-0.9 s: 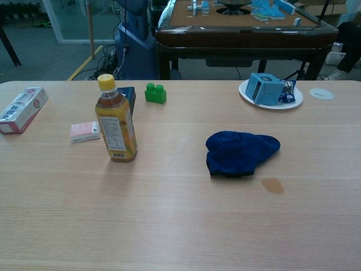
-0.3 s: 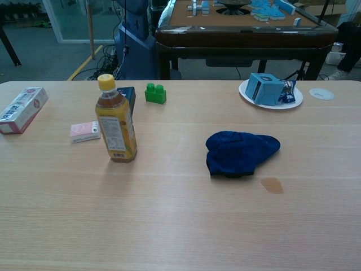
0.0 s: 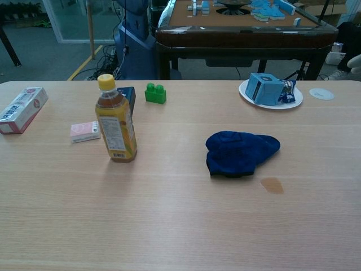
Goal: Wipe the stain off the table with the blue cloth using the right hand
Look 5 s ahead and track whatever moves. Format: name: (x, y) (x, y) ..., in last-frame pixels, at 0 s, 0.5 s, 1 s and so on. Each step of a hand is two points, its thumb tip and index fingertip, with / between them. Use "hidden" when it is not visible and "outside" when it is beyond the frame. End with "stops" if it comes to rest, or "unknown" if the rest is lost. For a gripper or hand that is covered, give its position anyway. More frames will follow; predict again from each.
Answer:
blue cloth: (239, 152) (239, 152) (239, 152) (239, 154) (250, 150) (261, 173) (272, 186) (284, 184) (284, 185) (275, 206) (290, 189)
right robot hand: (360, 113)/(348, 66) (294, 134)/(267, 91) (253, 153)/(230, 118) (235, 158)/(225, 142) (239, 139)/(234, 129) (254, 165)/(248, 154) (268, 179)/(259, 168) (279, 177)/(269, 166) (274, 178)/(265, 167) (266, 201)/(255, 189) (278, 179)/(269, 168)

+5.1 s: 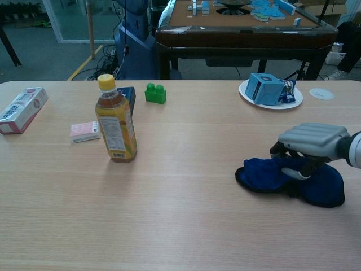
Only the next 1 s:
blue cloth: (294, 180) (290, 106) (268, 125)
right robot hand: (282, 169)/(274, 159) (281, 90)/(279, 80) (279, 107)/(259, 64)

